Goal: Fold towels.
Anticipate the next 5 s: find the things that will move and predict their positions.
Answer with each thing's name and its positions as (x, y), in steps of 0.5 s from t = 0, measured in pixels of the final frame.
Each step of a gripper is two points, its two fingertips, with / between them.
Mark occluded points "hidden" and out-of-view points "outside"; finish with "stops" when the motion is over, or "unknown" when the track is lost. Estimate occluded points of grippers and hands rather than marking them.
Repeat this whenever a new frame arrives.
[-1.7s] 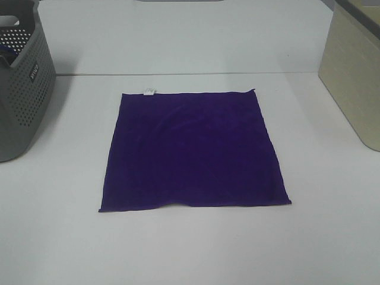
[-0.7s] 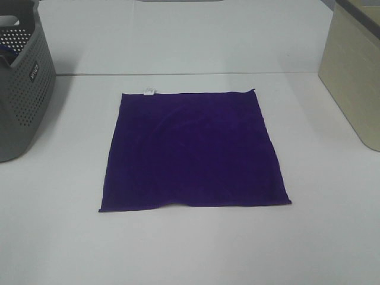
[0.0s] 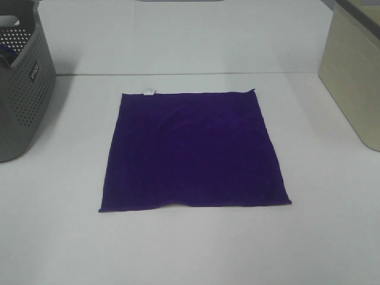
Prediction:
left gripper: outside outside outside outside outside outside (21, 181)/(70, 180) (55, 184)/(110, 181) (64, 186)/(118, 180) (71, 186)/(124, 179) (78, 185)/(129, 178)
right gripper: outside outside outside outside outside outside (277, 152)/(327, 164) (266, 161)/(314, 174) (263, 159)/(310, 173) (261, 166)/(307, 180) (260, 174)/(304, 187)

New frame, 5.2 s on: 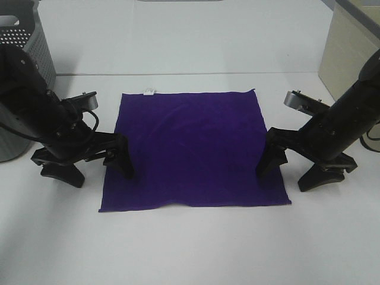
purple towel: (193, 152) (193, 151) (196, 147) (195, 131) (194, 115) (193, 106) (192, 106) (192, 108) (192, 110) (192, 111) (199, 111)
left gripper: (81, 186)/(131, 178) (119, 194)/(153, 186) (145, 193)/(150, 191) (140, 148)/(144, 146) (135, 103)/(139, 102) (142, 92)/(145, 91) (142, 94)/(145, 93) (129, 103)/(142, 100) (115, 111)/(138, 106) (110, 117)/(139, 111) (139, 120)/(146, 117)
right gripper: (258, 177)/(301, 190) (247, 187)/(270, 192) (253, 188)/(257, 188) (252, 142)/(256, 143) (251, 97)/(254, 97) (240, 78)/(243, 78) (245, 84)/(248, 85) (244, 85)/(258, 86) (244, 85)/(268, 86) (243, 85)/(274, 88) (241, 85)/(273, 88)

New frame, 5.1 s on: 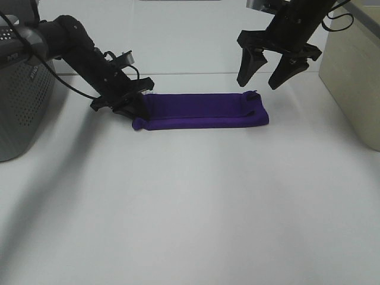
purple towel: (200, 111) (179, 108) (195, 109) (204, 109) stops
left gripper: (143, 120)/(147, 118) (122, 96)/(126, 94) (182, 94)/(186, 92) (213, 94)/(242, 91) (177, 61)/(208, 61) (85, 32)/(124, 39) (27, 8)/(73, 13) outside outside outside outside
right gripper: (240, 85)/(273, 88) (242, 81)/(274, 84) (248, 46)/(283, 50) (254, 24)/(290, 29) (265, 4)/(303, 10) outside outside outside outside outside outside

